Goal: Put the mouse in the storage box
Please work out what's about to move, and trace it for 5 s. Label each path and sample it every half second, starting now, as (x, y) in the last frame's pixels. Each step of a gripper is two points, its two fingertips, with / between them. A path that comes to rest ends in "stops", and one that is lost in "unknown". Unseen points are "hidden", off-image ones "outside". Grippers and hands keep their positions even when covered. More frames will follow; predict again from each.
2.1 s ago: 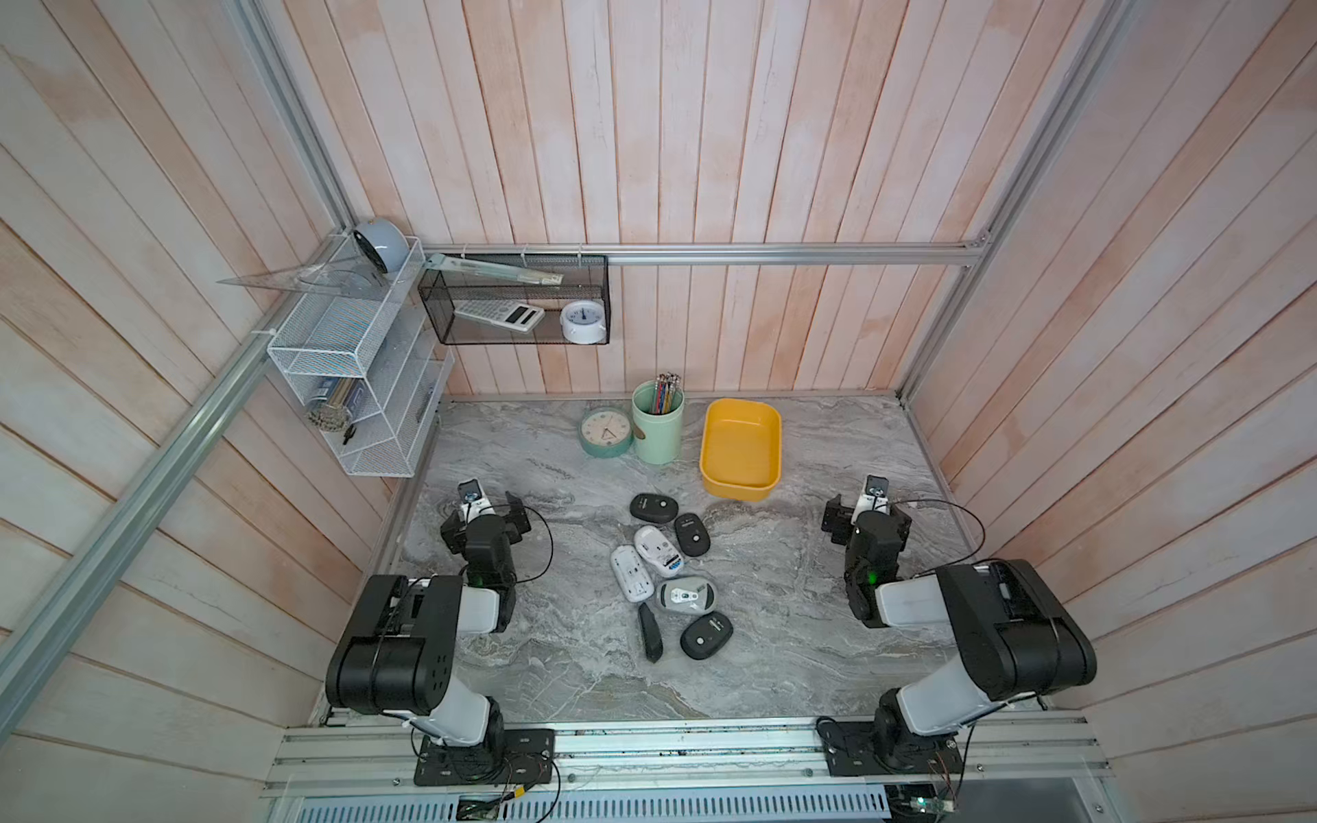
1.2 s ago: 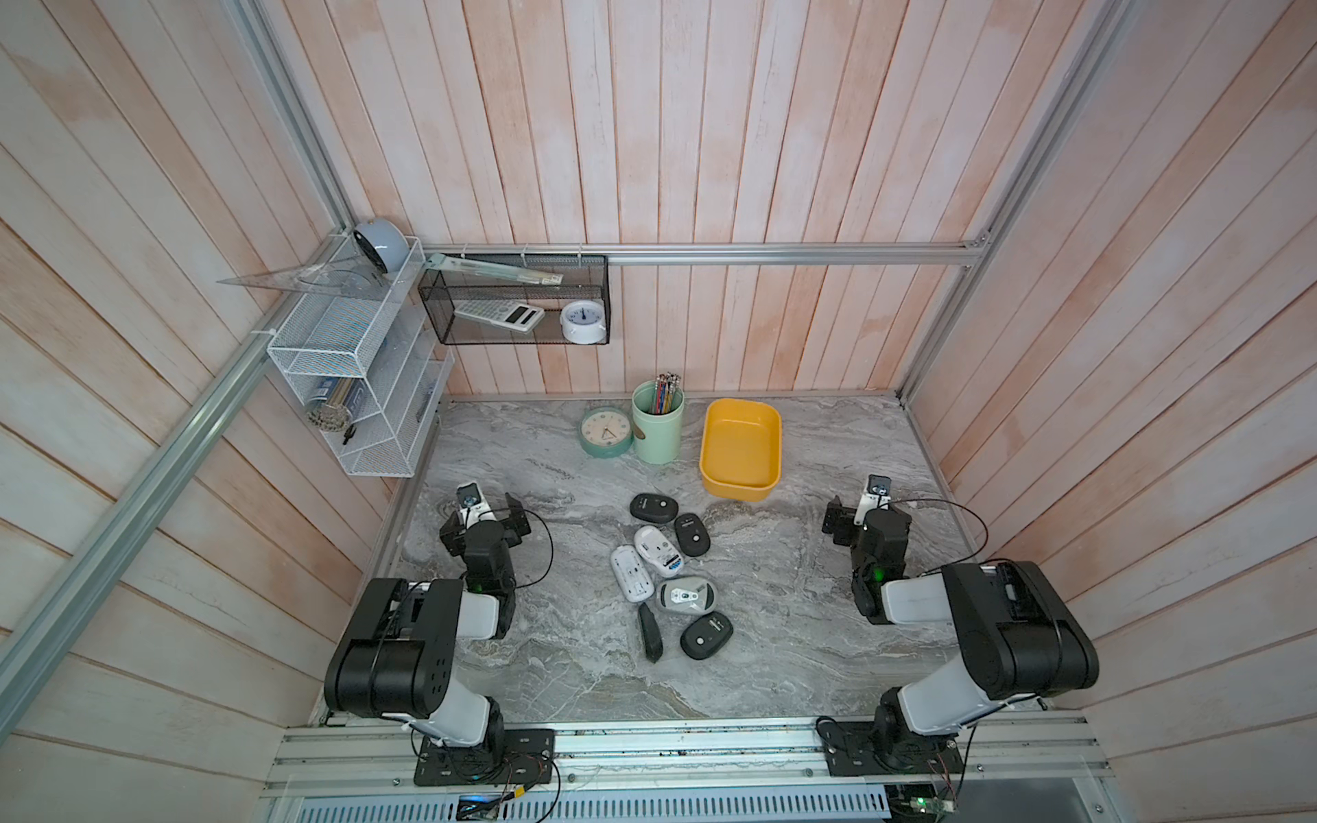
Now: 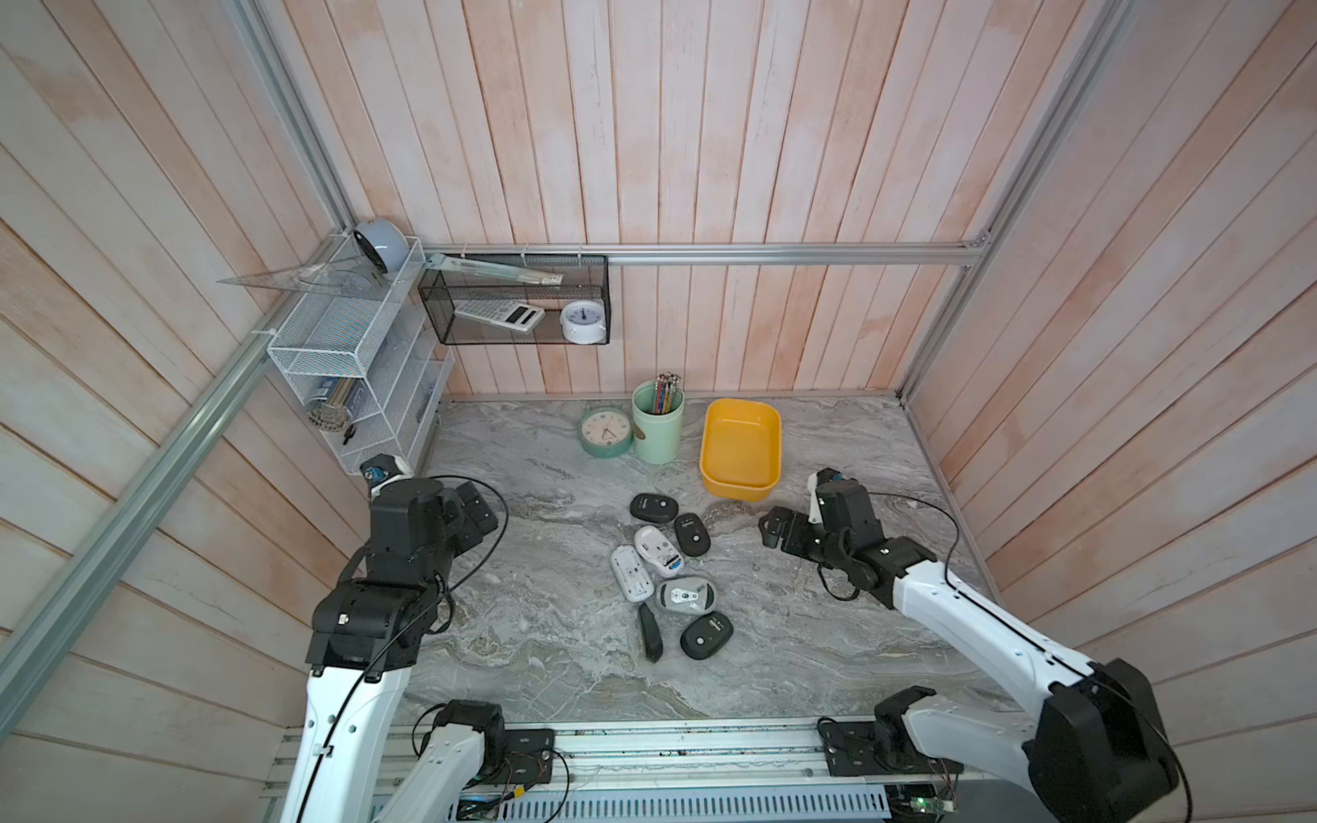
black mouse: (691, 533) (691, 533) (691, 533) (691, 533) (695, 534) (711, 510) (735, 461) (741, 446) (747, 437) stops
robot's left gripper: (413, 527)/(475, 492) (432, 546)/(493, 519) (438, 538)/(498, 513) stops
robot's right gripper: (761, 522)/(804, 536) (705, 527)/(744, 534) (681, 527)/(715, 532) (678, 538)/(707, 541) (682, 541)/(698, 543) (700, 504)/(718, 501) (739, 455)/(754, 445) (739, 440)/(749, 427) (746, 436)/(754, 423) (746, 440)/(761, 417) (741, 429)/(766, 404)

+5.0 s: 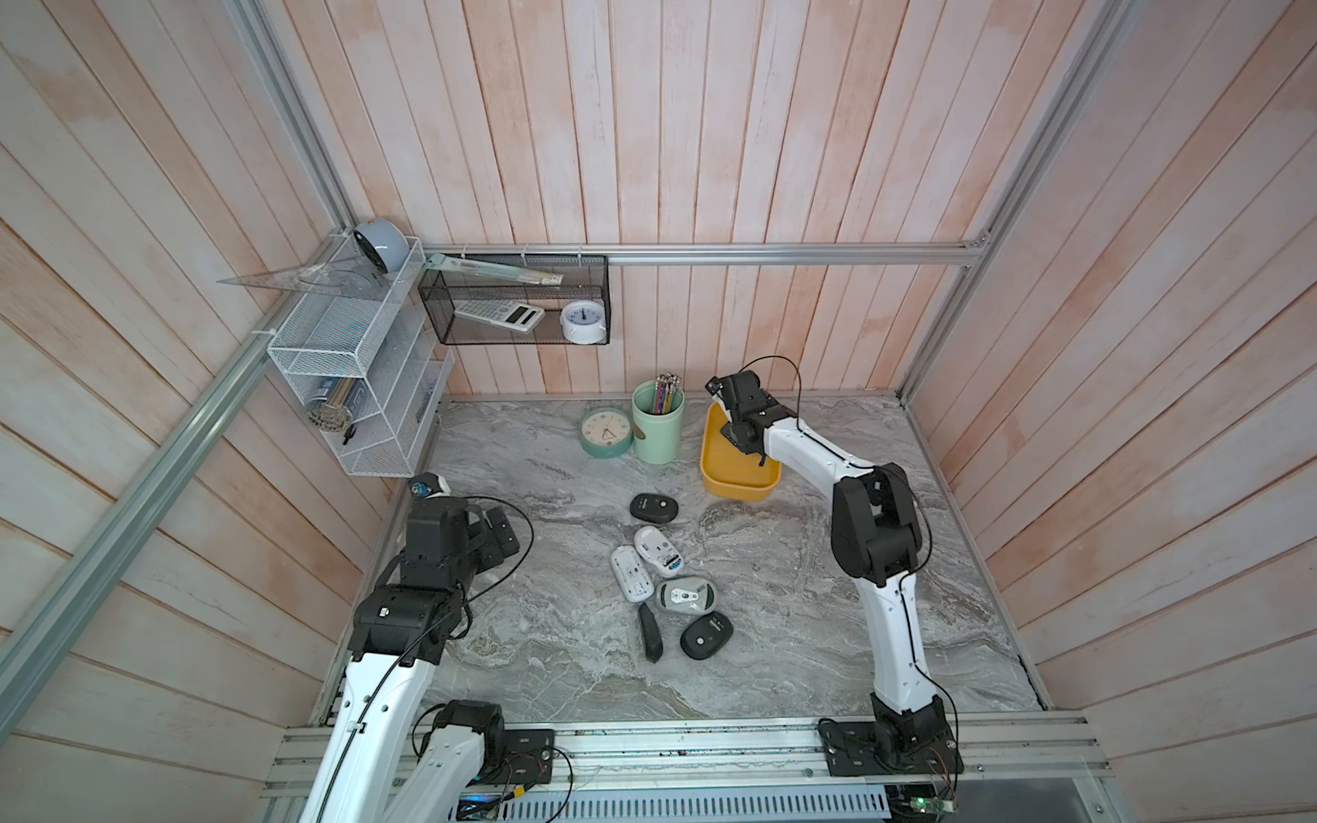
robot's left gripper: (443, 542)/(502, 518) (473, 546)/(526, 524) (550, 543)/(595, 522) (541, 553)/(587, 531) (528, 551)/(575, 528) (514, 551)/(563, 530) (506, 558)/(557, 536) stops
robot's right gripper: (741, 429)/(766, 404) (764, 441)/(808, 431) (731, 513)/(765, 526) (663, 487)/(695, 498) (649, 499)/(682, 501) (644, 510)/(678, 507) (638, 531)/(672, 528) (635, 497)/(668, 499) (631, 501)/(663, 507) (624, 498)/(655, 504) (625, 493)/(643, 497)

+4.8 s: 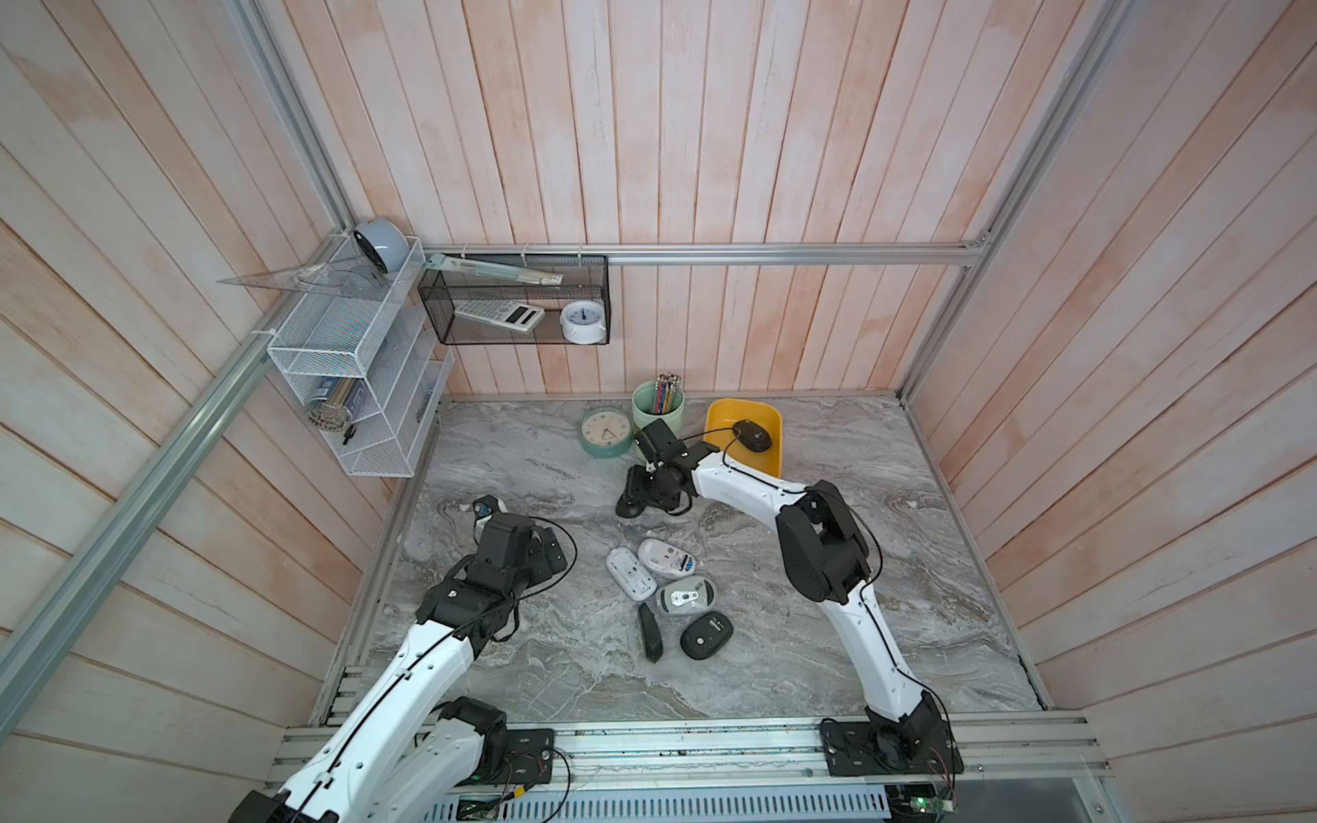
black mouse: (634, 502) (636, 496) (675, 484) (719, 464) (734, 453) stops
robot's left gripper: (502, 563)/(554, 541) (502, 541)/(553, 517) (467, 529)/(523, 507) (433, 535)/(498, 516) (432, 538)/(497, 520) (427, 539)/(493, 520) (426, 539)/(490, 518) (435, 536)/(499, 515) (478, 535)/(536, 518) (547, 553)/(593, 529) (595, 573)/(640, 551)
robot's right gripper: (623, 496)/(647, 501) (630, 490)/(643, 492) (668, 477)/(682, 472) (731, 456)/(742, 446) (744, 450)/(753, 439) (740, 444)/(749, 434) (730, 449)/(744, 433) (726, 453)/(749, 432) (737, 477)/(769, 461) (742, 536)/(776, 528) (708, 571)/(738, 564)

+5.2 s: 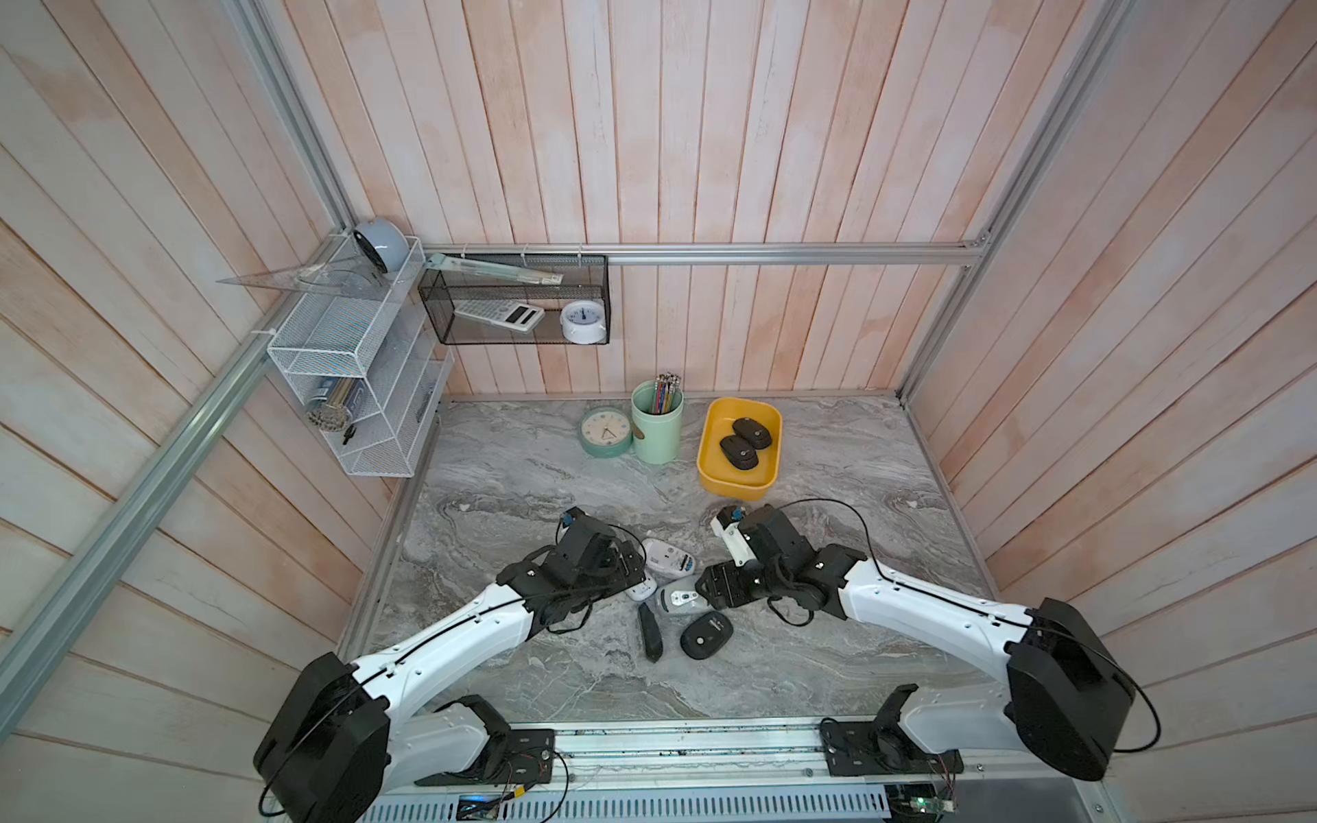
silver mouse: (687, 595) (686, 595) (685, 594) (686, 592) (692, 587) (704, 575) (733, 534) (749, 490) (745, 480) stops
robot's left gripper: (598, 583)/(643, 562) (600, 585)/(646, 566) (583, 577)/(631, 557) (550, 572)/(598, 549) (544, 576)/(592, 553) (524, 569)/(576, 548) (415, 546)/(479, 519) (398, 557)/(471, 535) (395, 559)/(468, 538) (408, 550)/(480, 530) (406, 551)/(478, 529)
robot's right gripper: (697, 587)/(727, 578) (684, 606)/(723, 595) (677, 604)/(710, 596) (675, 598)/(698, 594) (673, 591)/(690, 588) (686, 577)/(705, 570) (721, 522)/(741, 510) (735, 466)/(753, 451) (733, 462)/(744, 444) (730, 459)/(736, 441) (727, 463)/(730, 444)

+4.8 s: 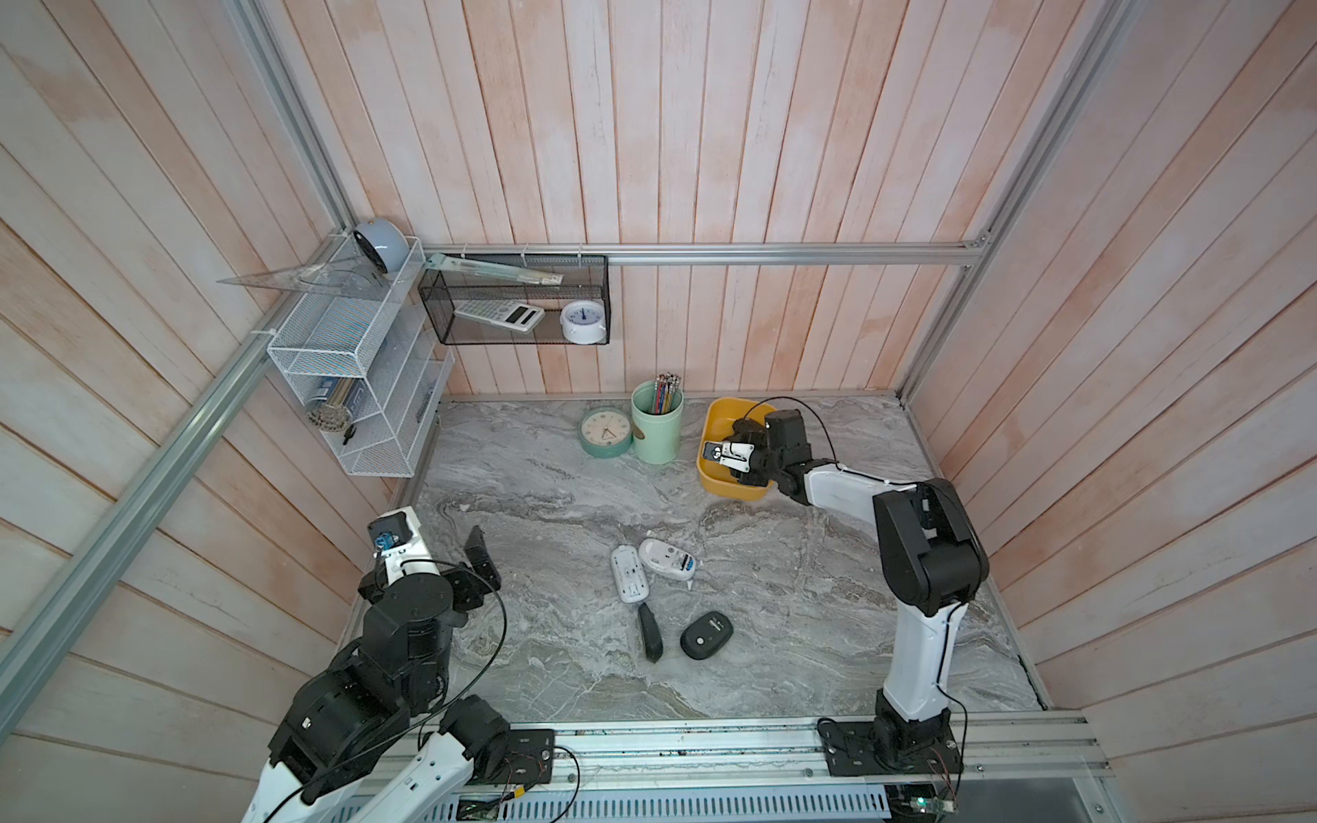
robot's left gripper: (408, 550)/(480, 530) (409, 548)/(480, 527) (405, 548)/(476, 525) (403, 549)/(473, 525) (404, 549)/(475, 525) (407, 548)/(477, 524) (408, 548)/(478, 524) (414, 545)/(483, 523) (452, 538)/(517, 524) (511, 563)/(562, 539) (549, 586)/(593, 558)
robot's right gripper: (727, 460)/(731, 441) (728, 466)/(731, 447) (729, 472)/(735, 438) (730, 472)/(739, 438) (727, 441)/(741, 408) (723, 460)/(734, 427) (728, 478)/(738, 446) (722, 463)/(748, 419) (767, 449)/(821, 440) (760, 509)/(809, 502) (685, 592)/(723, 560)

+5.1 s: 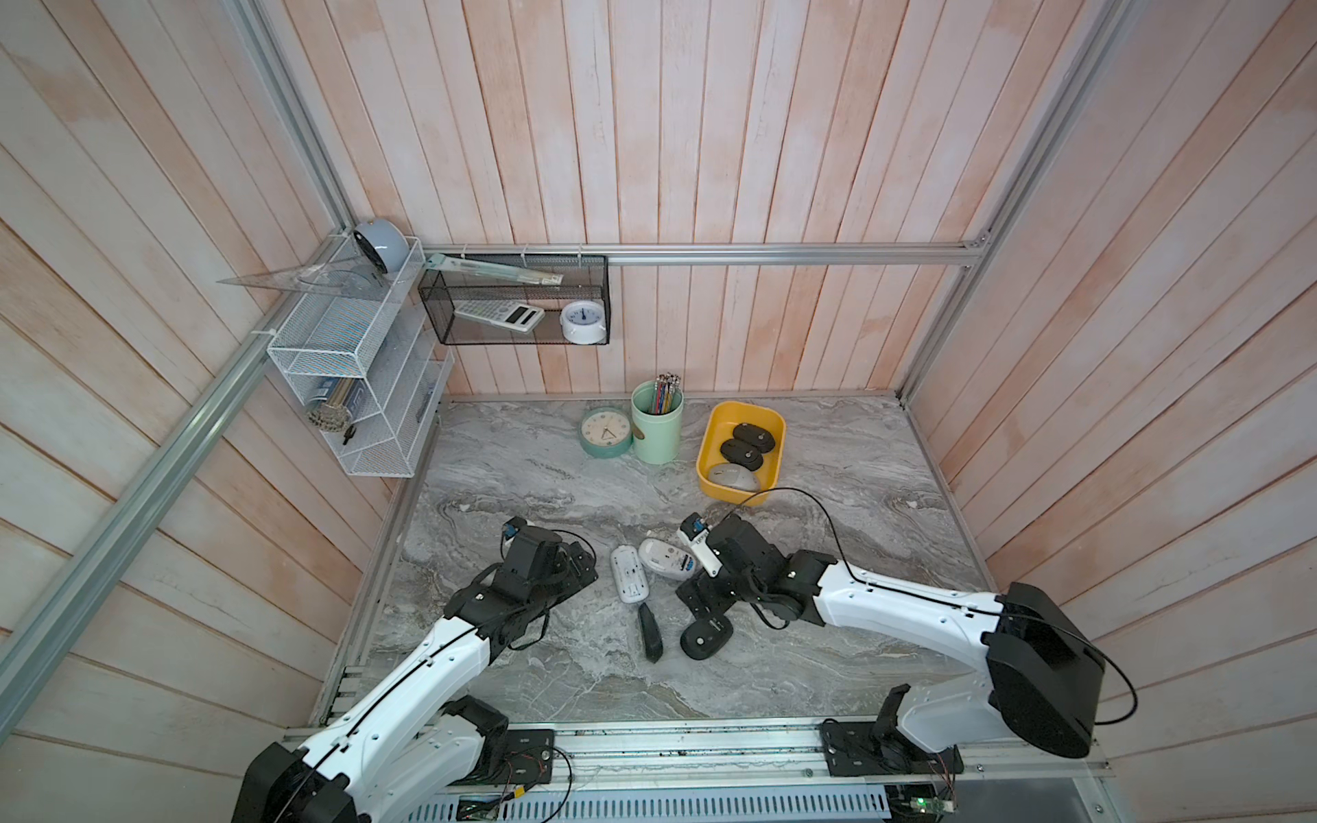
white mouse with blue label: (667, 558) (667, 558) (667, 558) hidden hidden hidden hidden hidden hidden (728, 434) (726, 435)
robot's left gripper: (548, 586)/(592, 559) (528, 587)/(568, 556) (523, 586)/(564, 555) (521, 586)/(562, 555) (518, 587)/(560, 557) (516, 587)/(558, 556) (517, 587)/(560, 557) (521, 589)/(564, 560) (523, 582)/(565, 554) (529, 579)/(571, 554) (536, 584)/(580, 560)
robot's right gripper: (678, 593)/(715, 561) (656, 589)/(683, 559) (655, 583)/(677, 552) (651, 577)/(672, 547) (661, 569)/(675, 550) (666, 569)/(676, 555) (695, 512)/(710, 505) (724, 447)/(739, 450) (721, 417)/(734, 424) (717, 424)/(728, 432) (714, 421)/(731, 436)

